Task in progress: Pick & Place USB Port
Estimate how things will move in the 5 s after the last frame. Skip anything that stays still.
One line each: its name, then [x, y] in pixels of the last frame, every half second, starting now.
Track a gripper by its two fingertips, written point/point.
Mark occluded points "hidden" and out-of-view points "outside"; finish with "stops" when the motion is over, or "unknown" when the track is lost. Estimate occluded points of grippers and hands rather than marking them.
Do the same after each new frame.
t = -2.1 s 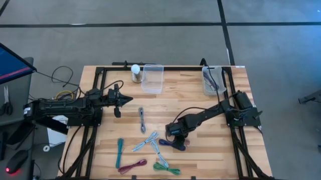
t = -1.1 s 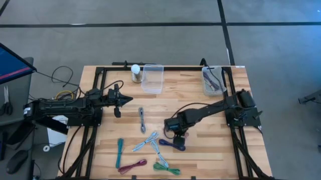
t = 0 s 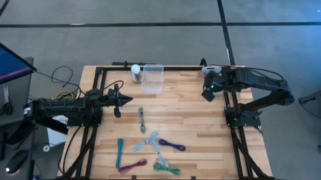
pink USB cable: [209, 76] [215, 73] [214, 75] [214, 77] [213, 78] [211, 79] stops
robot's left gripper: [133, 98]/[133, 99] [133, 98]/[133, 99] [133, 98]/[133, 99] [133, 98]/[133, 98] [133, 98]/[133, 99] [133, 98]/[133, 99] [133, 98]/[133, 99] [133, 98]/[133, 99] [133, 98]/[133, 98] [134, 100]/[134, 101] [137, 93]/[137, 93]
robot's right gripper: [210, 83]/[210, 83] [218, 75]/[218, 74] [217, 76]/[217, 76] [214, 77]/[215, 77] [212, 82]/[212, 81] [209, 83]/[209, 83] [209, 84]/[212, 81] [198, 81]/[200, 79] [183, 81]/[184, 78] [185, 89]/[185, 87] [195, 84]/[196, 82]

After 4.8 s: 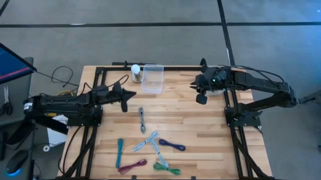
robot's left gripper: [136, 93]/[137, 93] [137, 100]/[137, 100] [133, 102]/[133, 102] [135, 101]/[135, 101] [134, 107]/[134, 107] [136, 114]/[136, 114] [140, 110]/[141, 110] [138, 113]/[142, 114] [139, 115]/[144, 116] stops
robot's right gripper: [190, 87]/[191, 85] [197, 86]/[197, 84] [203, 92]/[204, 90] [205, 95]/[205, 93] [202, 99]/[203, 97] stops

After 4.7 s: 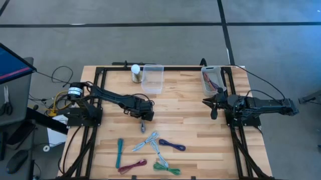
gray USB cable: [142, 120] [142, 117] [142, 114] [148, 93] [157, 78] [156, 73] [154, 72] [153, 74] [153, 75] stops
robot's left gripper: [140, 116]/[144, 117] [140, 117]/[142, 117] [144, 112]/[145, 112] [152, 89]/[152, 89] [158, 72]/[159, 72] [159, 65]/[159, 65] [156, 70]/[156, 70] [157, 66]/[157, 66] [154, 70]/[154, 70] [155, 73]/[156, 73] [156, 74]/[156, 74]

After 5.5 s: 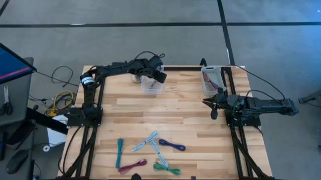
robot's left gripper: [155, 74]/[157, 75] [160, 74]/[161, 76] [144, 88]/[145, 89] [141, 108]/[141, 108] [149, 107]/[149, 107] [141, 114]/[142, 115] [121, 137]/[121, 137] [115, 142]/[117, 142] [118, 143]/[123, 143] [117, 142]/[122, 142] [118, 142]/[120, 142]

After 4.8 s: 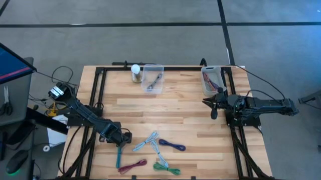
teal USB cable: [119, 153] [120, 154] [126, 150] [136, 138] [144, 116] [148, 92] [153, 78] [155, 76] stops
robot's left gripper: [117, 142]/[122, 142] [120, 143]/[121, 143] [126, 140]/[127, 140] [142, 127]/[142, 128] [151, 107]/[151, 108] [150, 79]/[151, 79] [157, 69]/[157, 69] [158, 62]/[159, 62] [157, 65]/[158, 65] stops

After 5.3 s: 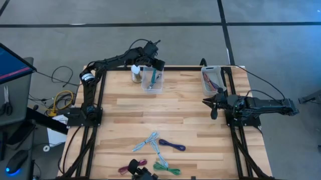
robot's left gripper: [155, 63]/[157, 64] [155, 62]/[159, 64] [159, 62]/[162, 63] [163, 66]/[165, 68] [169, 97]/[170, 100] [156, 104]/[156, 107] [142, 109]/[143, 111] [140, 117]/[142, 119] [144, 117]/[146, 119] [146, 131]/[148, 133] [149, 135]/[151, 136]

